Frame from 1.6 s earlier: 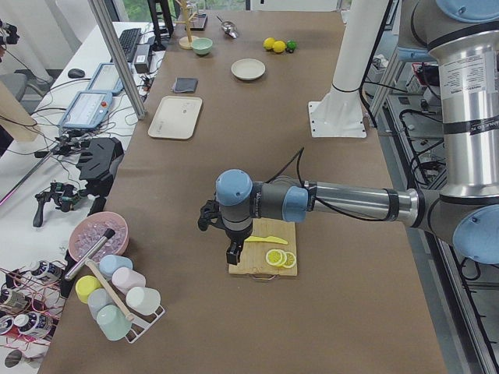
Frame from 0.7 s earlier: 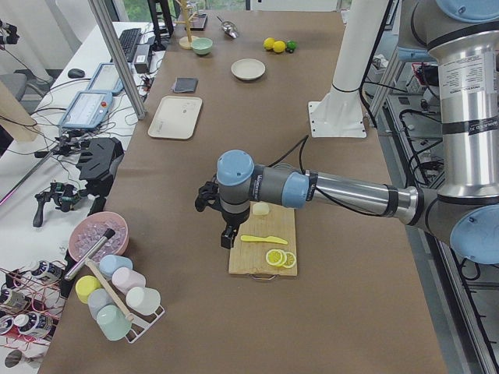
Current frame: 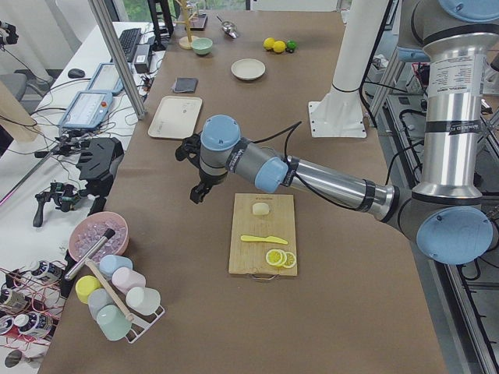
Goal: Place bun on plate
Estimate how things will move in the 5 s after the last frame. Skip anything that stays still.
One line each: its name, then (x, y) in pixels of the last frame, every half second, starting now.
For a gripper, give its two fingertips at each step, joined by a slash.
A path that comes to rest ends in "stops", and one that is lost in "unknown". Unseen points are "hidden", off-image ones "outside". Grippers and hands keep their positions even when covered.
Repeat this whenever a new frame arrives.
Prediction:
cream round plate: (248, 69) (248, 69) (248, 69) (248, 69) (249, 70) (251, 70) (252, 81) (253, 94) (254, 107) (255, 116) (256, 122)
robot's left gripper: (200, 201)/(218, 182) (206, 191)/(222, 171) (211, 187)/(224, 166) (210, 186)/(224, 165) (210, 185)/(224, 164) (210, 184)/(224, 164) (210, 184)/(224, 163) (210, 183)/(223, 162) (211, 184)/(224, 163) (212, 185)/(225, 164) (213, 190)/(224, 168)
robot's right gripper: (255, 3)/outside (254, 15)/(253, 11) (252, 37)/(253, 32) (248, 59)/(250, 55) (250, 65)/(252, 62) (254, 63)/(254, 63) (253, 64)/(253, 64) (251, 82)/(251, 81) (257, 99)/(257, 99) (261, 108)/(261, 108) (253, 96)/(258, 91)

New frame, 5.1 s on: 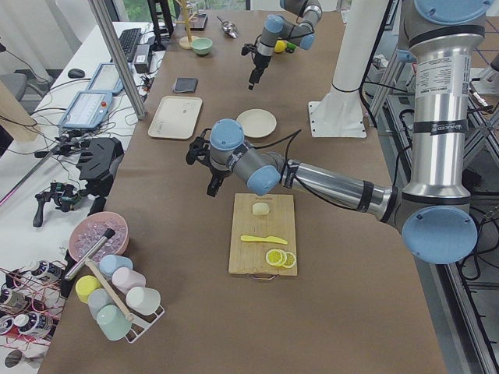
pale steamed bun: (260, 209) (260, 209) (260, 209) (260, 209) (260, 209) (258, 193) (258, 160) (259, 124) stops
robot's left gripper: (214, 192)/(225, 171) (237, 207)/(244, 187) (253, 216)/(258, 198) (256, 221)/(259, 207) (257, 215)/(259, 206) (254, 191)/(255, 184) (247, 150)/(248, 143) (255, 122)/(256, 116) (258, 124)/(258, 118) (257, 126)/(258, 110) (250, 123)/(252, 107)
robot's right gripper: (251, 92)/(256, 86) (236, 61)/(241, 55) (233, 36)/(236, 29) (234, 29)/(236, 23) (234, 29)/(236, 22) (234, 27)/(235, 21) (239, 19)/(239, 13) (250, 6)/outside (255, 4)/outside stops

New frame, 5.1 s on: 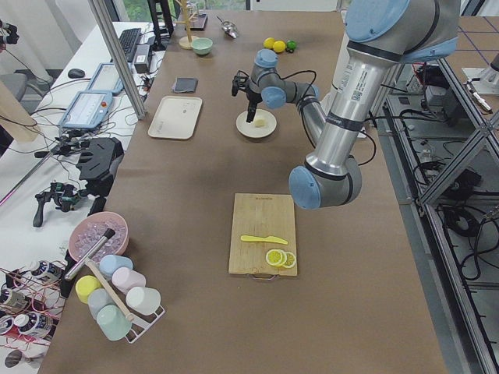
robot's left gripper: (247, 124)/(250, 109) (216, 151)/(226, 137) (181, 212)/(201, 194) (211, 282)/(230, 258) (218, 289)/(232, 262) (228, 275)/(232, 245) (228, 275)/(231, 244) (229, 279)/(232, 249) (232, 282)/(235, 252) stops

